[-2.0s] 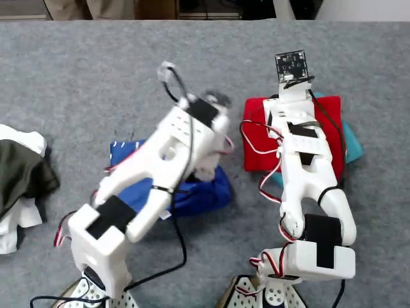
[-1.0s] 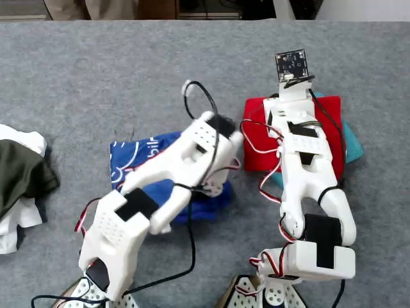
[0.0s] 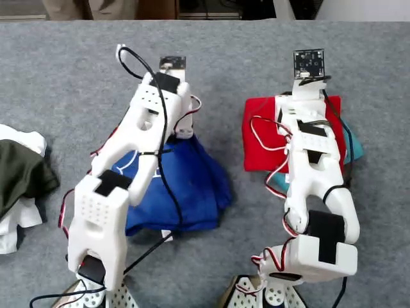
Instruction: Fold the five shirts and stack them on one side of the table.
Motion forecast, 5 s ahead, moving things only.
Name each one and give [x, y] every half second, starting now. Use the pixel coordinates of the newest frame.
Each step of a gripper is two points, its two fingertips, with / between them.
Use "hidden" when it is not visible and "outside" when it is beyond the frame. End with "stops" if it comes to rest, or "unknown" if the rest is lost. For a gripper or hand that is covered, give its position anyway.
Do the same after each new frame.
left gripper: [173, 142]/[168, 141] [188, 137]/[182, 136] [146, 107]/[141, 106] [111, 122]/[106, 122] [120, 177]/[115, 178] [126, 171]/[120, 173] [115, 168]/[110, 171] [106, 154]/[101, 155] [89, 174]/[84, 177] [73, 195]/[68, 198] [72, 203]/[67, 207]
right gripper: [294, 122]/[299, 122] [294, 122]/[299, 122] [292, 121]/[297, 121] [257, 131]/[262, 130] [202, 149]/[207, 146] [204, 139]/[209, 136] [209, 124]/[214, 122] [202, 148]/[208, 144] [206, 177]/[212, 167] [210, 207]/[217, 189] [209, 211]/[216, 180]

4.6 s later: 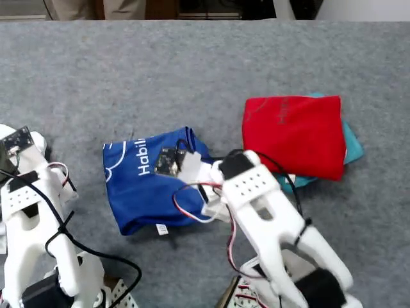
blue shirt with white lettering: [163, 180] [164, 180] [165, 180] [169, 182] [173, 183] [176, 184] [176, 184] [176, 184] [179, 180] [197, 161] [216, 142]
left gripper: [70, 199]/[65, 203] [72, 204]/[67, 208] [74, 209]/[69, 212] stops
right gripper: [211, 212]/[218, 194] [208, 211]/[216, 176] [206, 210]/[213, 159] [213, 202]/[218, 168] [219, 195]/[224, 176] [228, 192]/[234, 181] [232, 194]/[249, 179] [215, 182]/[240, 176] [219, 178]/[227, 176] [236, 153]/[243, 152] [252, 128]/[258, 128]

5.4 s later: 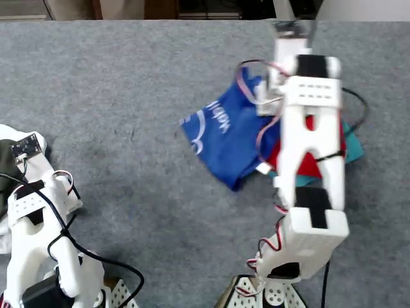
blue shirt with white lettering: [242, 128] [293, 127] [301, 133] [304, 137] stops
dark olive shirt: [17, 175] [17, 175] [17, 175] [17, 174] [16, 171] [16, 167] [51, 175] [139, 199] [174, 209] [174, 208] [178, 193]
left gripper: [74, 209]/[69, 212] [74, 209]/[69, 213] [71, 208]/[66, 212] [60, 201]/[54, 207] outside outside outside [118, 151]/[116, 158] [89, 171]/[86, 176] [66, 194]/[63, 199] [80, 193]/[77, 198]
right gripper: [278, 111]/[284, 111] [337, 120]/[343, 121] [347, 126]/[357, 129] [347, 117]/[377, 125] [330, 115]/[362, 123] [312, 114]/[346, 121] [293, 115]/[327, 119] [271, 118]/[302, 115] [220, 131]/[245, 122] [194, 135]/[206, 128] [196, 96]/[202, 93]

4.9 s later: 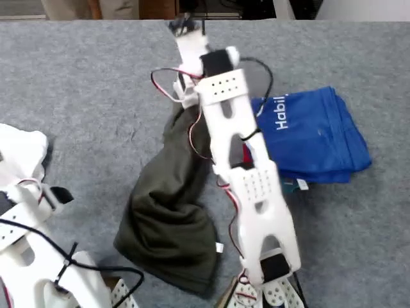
dark olive shirt: [174, 205] [195, 145] [206, 135] [221, 144] [223, 155] [222, 160] [222, 160] [222, 161] [220, 163] [218, 166] [171, 156]
left gripper: [73, 196]/[70, 201] [109, 182]/[106, 187] [140, 146]/[138, 153] [179, 228]/[176, 233] [167, 200]/[164, 207] [159, 198]/[158, 206] [163, 217]/[155, 226] [177, 232]/[165, 242] [172, 233]/[163, 240] [161, 230]/[158, 234] [74, 159]/[71, 164]
right gripper: [195, 107]/[201, 105] [199, 53]/[206, 49] [228, 64]/[236, 60] [252, 59]/[259, 55] [266, 69]/[274, 65] [263, 77]/[270, 73] [261, 77]/[268, 74] [259, 76]/[266, 73] [258, 77]/[265, 74] [258, 78]/[265, 74] [227, 89]/[234, 85]

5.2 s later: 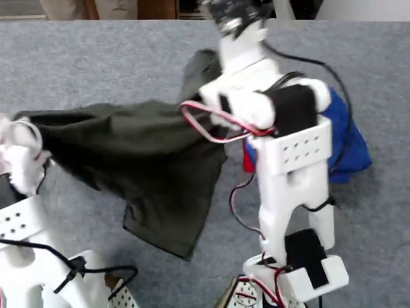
dark olive shirt: [152, 153] [140, 169] [128, 184] [116, 196] [106, 202] [101, 204] [100, 205] [113, 205] [130, 206] [135, 207] [135, 207]
left gripper: [40, 131]/[37, 136] [29, 165]/[26, 171] [19, 200]/[15, 205] [12, 221]/[9, 226] outside outside outside [6, 228]/[3, 233] [21, 225]/[18, 230] [30, 224]/[27, 229] [31, 226]/[28, 230]
right gripper: [214, 93]/[221, 89] [202, 115]/[209, 111] [190, 137]/[197, 133] [180, 149]/[188, 145] [175, 148]/[185, 143] [171, 159]/[180, 154] [168, 179]/[175, 174] [201, 176]/[207, 172] [229, 183]/[239, 177] [229, 176]/[246, 168] [214, 160]/[232, 154]

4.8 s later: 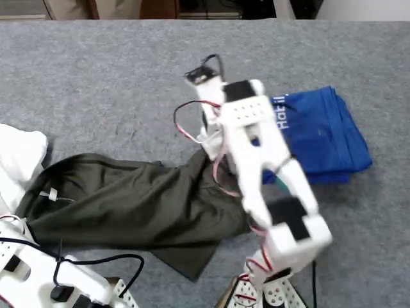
dark olive shirt: [135, 207] [135, 207] [135, 207] [135, 207] [135, 206] [136, 205] [142, 200] [159, 182] [171, 168] [177, 164] [180, 166]
left gripper: [31, 225]/[28, 230] [30, 227]/[28, 231] [30, 227]/[28, 232] [31, 228]/[29, 232] [31, 228]/[29, 232] [31, 228]/[29, 232] [31, 227]/[29, 232] [34, 206]/[31, 227] [31, 180]/[18, 204] [59, 162]/[37, 180] [111, 147]/[85, 162]
right gripper: [217, 160]/[236, 154] [209, 160]/[227, 153] [206, 155]/[216, 151] [209, 151]/[215, 149] [211, 144]/[217, 141] [213, 135]/[219, 133] [217, 117]/[222, 115] [230, 82]/[236, 79] [256, 62]/[263, 60] [275, 59]/[282, 58] [285, 67]/[291, 66]

